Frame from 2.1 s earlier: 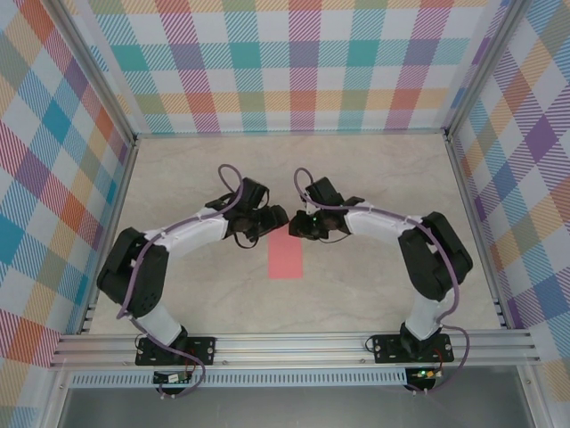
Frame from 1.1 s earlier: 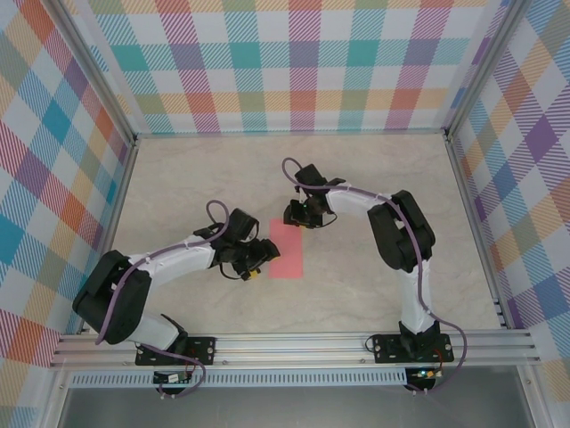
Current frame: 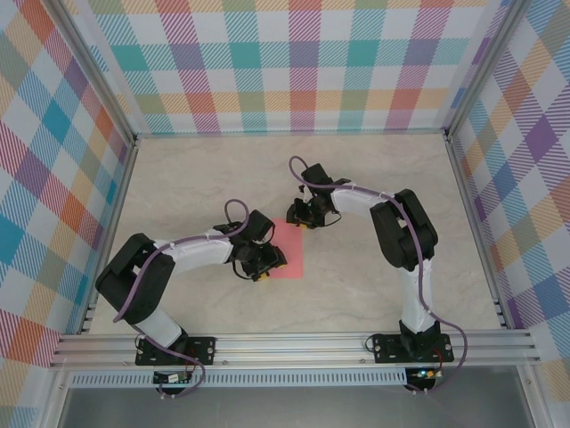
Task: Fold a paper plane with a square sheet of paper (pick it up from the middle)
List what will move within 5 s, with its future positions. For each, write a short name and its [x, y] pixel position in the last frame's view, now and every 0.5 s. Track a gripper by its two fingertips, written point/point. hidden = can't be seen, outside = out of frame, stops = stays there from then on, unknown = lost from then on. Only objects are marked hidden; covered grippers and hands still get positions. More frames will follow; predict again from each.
robot's left gripper: [269, 274]/[282, 266] [267, 273]/[282, 266] [265, 275]/[279, 271] [273, 273]/[284, 270] [273, 270]/[284, 267] [278, 265]/[290, 262] [278, 266]/[291, 261] [276, 263]/[288, 258] [279, 258]/[290, 254] [282, 256]/[294, 250] [281, 257]/[296, 249]
robot's right gripper: [290, 222]/[298, 225] [291, 222]/[298, 225] [291, 222]/[298, 225] [291, 222]/[298, 225] [291, 222]/[298, 225] [291, 222]/[298, 225] [291, 222]/[298, 225] [291, 222]/[298, 225] [290, 222]/[298, 224] [296, 220]/[306, 223] [305, 236]/[316, 240]

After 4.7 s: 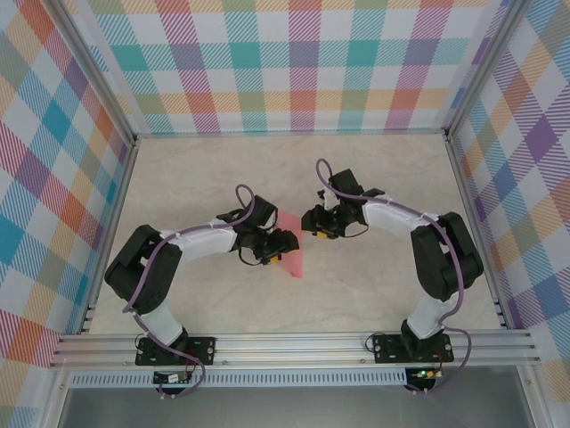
robot's left gripper: [281, 257]/[296, 249] [281, 255]/[295, 248] [281, 249]/[294, 245] [278, 259]/[289, 256] [280, 263]/[286, 260] [287, 256]/[295, 252] [290, 253]/[297, 250] [291, 252]/[293, 251] stops
robot's right gripper: [302, 229]/[313, 233] [304, 234]/[313, 238] [304, 236]/[312, 239] [299, 238]/[301, 239] [291, 250]/[292, 250] [292, 250]/[293, 251] [303, 241]/[312, 245] [296, 241]/[302, 245] [297, 249]/[298, 250] stops

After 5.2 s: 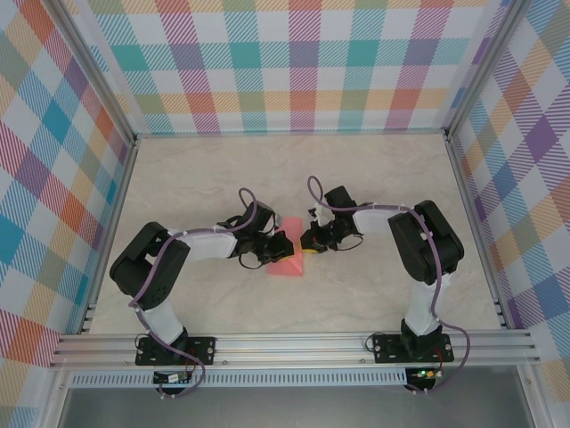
robot's left gripper: [292, 254]/[293, 253] [292, 254]/[293, 254] [291, 255]/[292, 254] [290, 257]/[291, 256] [290, 257]/[291, 257] [289, 257]/[290, 257] [289, 257]/[290, 257] [290, 247]/[291, 247] [284, 252]/[284, 252] [270, 248]/[271, 247] [273, 238]/[274, 238]

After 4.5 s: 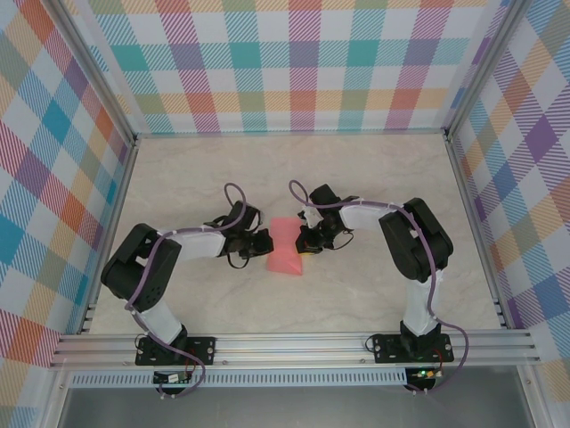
robot's left gripper: [269, 247]/[270, 247] [274, 238]/[274, 238] [284, 251]/[284, 251] stops
robot's right gripper: [299, 253]/[299, 253] [299, 253]/[299, 253] [298, 253]/[299, 253] [294, 248]/[294, 248] [290, 266]/[290, 266] [292, 269]/[292, 269] [293, 270]/[293, 270] [300, 278]/[300, 278] [297, 268]/[297, 268] [294, 269]/[295, 269] [299, 274]/[299, 274]

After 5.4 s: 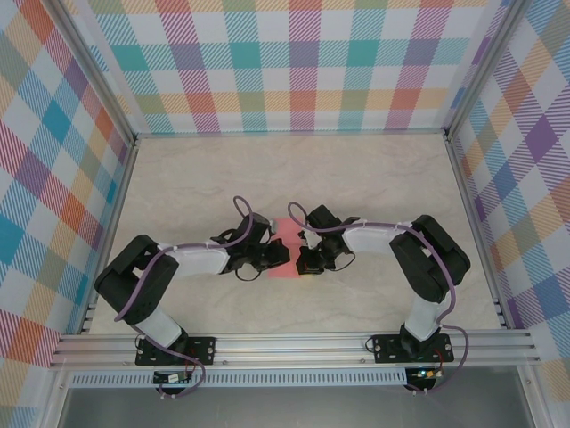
pink folded paper: [286, 248] [286, 248] [286, 248] [286, 248] [286, 248] [286, 248] [286, 248] [286, 248] [287, 247] [287, 246] [273, 217]
robot's left gripper: [289, 259]/[290, 258] [292, 264]/[292, 264] [286, 258]/[286, 258] [262, 234]/[262, 234] [242, 227]/[261, 218] [238, 246]/[262, 231] [251, 248]/[271, 232] [271, 255]/[283, 244] [281, 252]/[287, 246] [286, 248]/[288, 247] [280, 223]/[280, 223]
robot's right gripper: [299, 274]/[299, 274] [299, 274]/[299, 274] [300, 275]/[300, 275] [300, 274]/[300, 274] [291, 240]/[303, 241] [294, 246]/[304, 247] [293, 248]/[297, 249] [298, 246]/[298, 246] [300, 246]/[300, 246] [297, 237]/[310, 240] [318, 214]/[345, 220]

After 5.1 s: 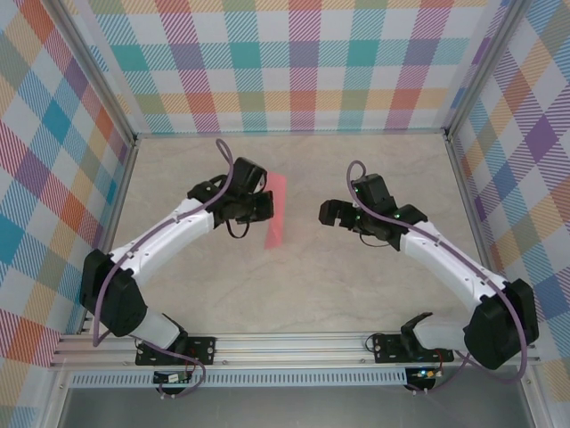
pink folded paper: [270, 210] [227, 216] [248, 231] [261, 236] [270, 241] [277, 245] [280, 244] [281, 243] [281, 242] [290, 242] [293, 243]
robot's left gripper: [270, 212]/[270, 212] [238, 213]/[238, 213] [260, 235]/[260, 235] [278, 244]/[285, 246] [288, 250]/[305, 249] [292, 253]/[299, 252] [290, 251]/[294, 250] [244, 255]/[271, 244] [249, 256]/[278, 246] [278, 242]/[301, 232] [264, 244]/[276, 236]
robot's right gripper: [325, 213]/[354, 219] [339, 217]/[370, 224] [344, 218]/[375, 227] [348, 220]/[379, 230] [337, 223]/[365, 233] [318, 239]/[322, 241] [304, 247]/[306, 248] [305, 246]/[306, 247] [304, 246]/[306, 247] [310, 227]/[318, 231] [292, 228]/[298, 229]

